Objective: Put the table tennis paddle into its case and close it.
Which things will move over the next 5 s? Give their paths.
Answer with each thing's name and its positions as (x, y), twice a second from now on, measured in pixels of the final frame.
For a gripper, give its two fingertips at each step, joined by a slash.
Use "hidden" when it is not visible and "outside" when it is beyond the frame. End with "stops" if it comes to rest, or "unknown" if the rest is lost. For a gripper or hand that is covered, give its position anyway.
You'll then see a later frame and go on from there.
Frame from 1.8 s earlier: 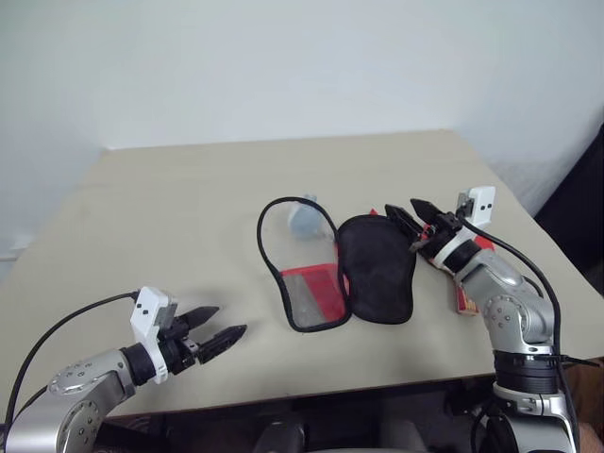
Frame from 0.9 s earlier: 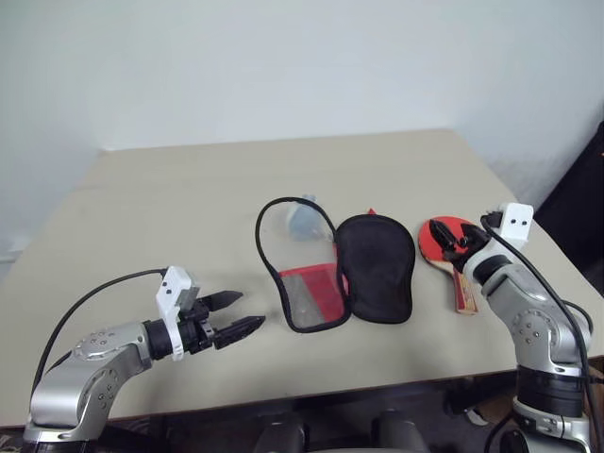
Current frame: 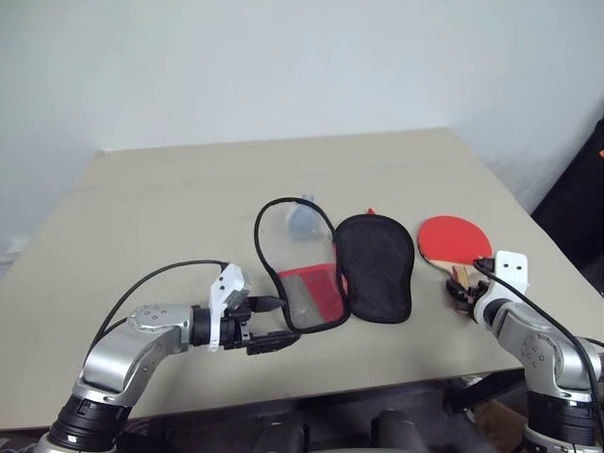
red table tennis paddle: (456, 256) (462, 254) (463, 224) (385, 239) (377, 251) (374, 252) (375, 256) stops
red and black paddle case: (336, 265) (336, 265) (333, 265) (330, 265) (329, 265) (328, 265) (330, 265) (332, 265) (359, 259) (368, 264) (371, 266)
left gripper: (287, 302)/(301, 335) (288, 301)/(303, 333) (293, 303)/(308, 334) (300, 306)/(311, 338) (299, 310)/(312, 342) (297, 310)/(311, 342) (287, 294)/(302, 321) (240, 280)/(258, 306) (301, 240)/(319, 265) (335, 254)/(353, 273) (341, 273)/(360, 290)
right gripper: (448, 280)/(478, 282) (454, 278)/(477, 277) (455, 255)/(476, 256) (388, 272)/(405, 267) (381, 280)/(398, 276) (377, 280)/(396, 274) (376, 272)/(404, 273) (412, 244)/(440, 248) (438, 217)/(463, 229) (431, 214)/(457, 223) (416, 218)/(444, 223)

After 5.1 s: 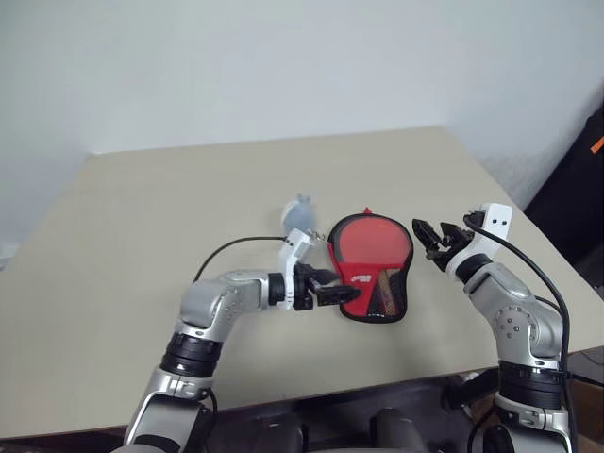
red table tennis paddle: (376, 257) (376, 257) (376, 257) (376, 257) (382, 258) (382, 260) (379, 274) (383, 298) (387, 316) (384, 316) (382, 313)
red and black paddle case: (372, 266) (371, 266) (373, 266) (372, 265) (380, 266) (380, 269) (378, 285) (383, 310) (388, 330) (385, 327) (382, 321)
blue and white plush zipper charm: (297, 218) (297, 218) (297, 218) (297, 218) (306, 219) (305, 221) (304, 231) (310, 248) (315, 261) stops
left gripper: (341, 277)/(361, 293) (349, 280)/(359, 284) (360, 285)/(368, 289) (351, 292)/(358, 294) (375, 285)/(382, 288) (369, 296)/(377, 300) (363, 318)/(371, 322) (365, 348)/(374, 354) (369, 371)/(377, 377) (368, 363)/(376, 369) (369, 354)/(378, 358)
right gripper: (413, 219)/(441, 223) (417, 221)/(444, 226) (421, 225)/(448, 231) (427, 226)/(454, 233) (429, 226)/(458, 233) (440, 226)/(467, 235) (442, 229)/(470, 239) (439, 236)/(468, 246) (437, 243)/(466, 251) (434, 242)/(464, 250) (432, 242)/(461, 249)

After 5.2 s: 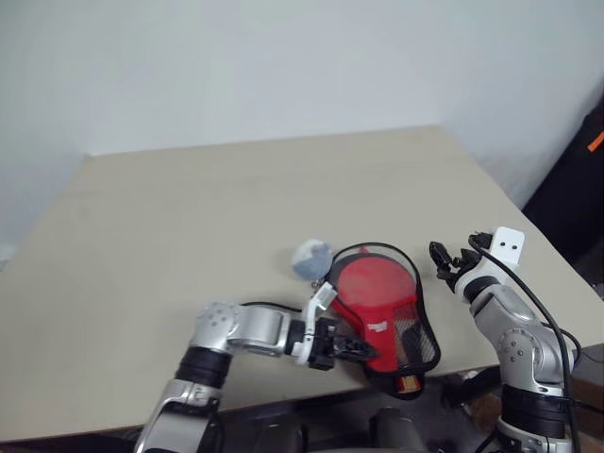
red and black paddle case: (381, 318) (370, 319) stops
blue and white plush zipper charm: (312, 260) (306, 260) (305, 260) (302, 260) (301, 260) (302, 260) (302, 261) (303, 261) (300, 264) (296, 265) (304, 254)
left gripper: (371, 349)/(379, 353) (350, 349)/(358, 353) (348, 343)/(356, 347) (344, 335)/(353, 340) (338, 325)/(348, 335) (347, 281)/(365, 310) (357, 290)/(373, 326) stops
right gripper: (431, 242)/(461, 249) (432, 241)/(462, 249) (430, 241)/(460, 249) (428, 240)/(459, 248) (429, 238)/(458, 245) (420, 230)/(449, 233) (405, 223)/(431, 225) (339, 222)/(352, 223) (304, 247)/(312, 245) (297, 259)/(305, 255) (310, 244)/(315, 241)

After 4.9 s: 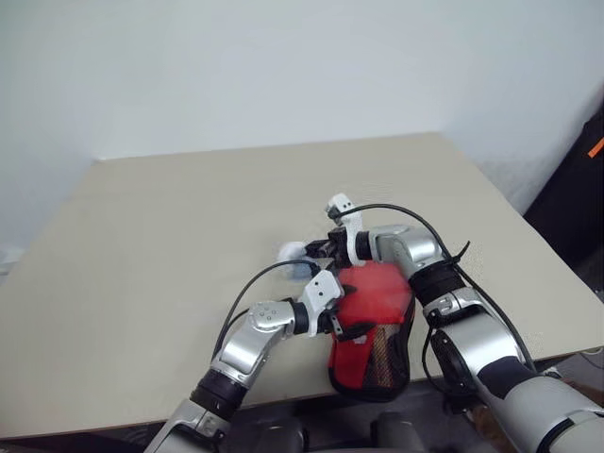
blue and white plush zipper charm: (297, 260) (330, 226) (399, 223) (450, 257) (463, 289) (462, 319) (452, 359) (431, 403) (426, 409) (428, 367) (429, 340)
right gripper: (304, 249)/(309, 246) (334, 224)/(340, 220) (402, 222)/(408, 218) (462, 267)/(467, 261) (475, 305)/(480, 299) (474, 338)/(478, 333) (462, 385)/(466, 378) (441, 425)/(446, 418) (437, 428)/(443, 421) (441, 382)/(447, 375) (444, 352)/(454, 342)

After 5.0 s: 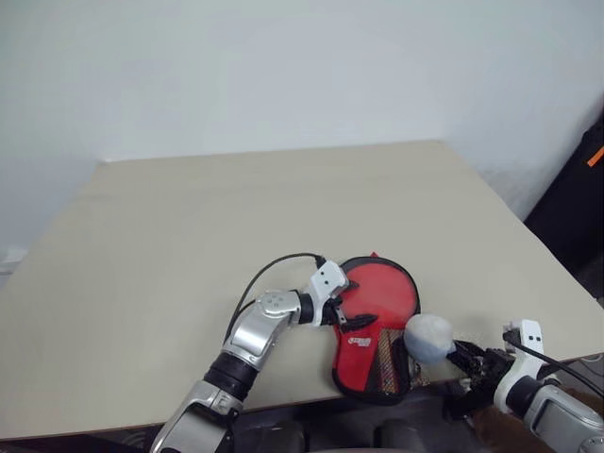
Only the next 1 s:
blue and white plush zipper charm: (429, 340) (442, 347) (441, 344)
left gripper: (360, 285)/(378, 317) (346, 275)/(368, 301) (320, 244)/(340, 268)
right gripper: (444, 352)/(454, 342) (463, 301)/(489, 310) (466, 243)/(488, 247)

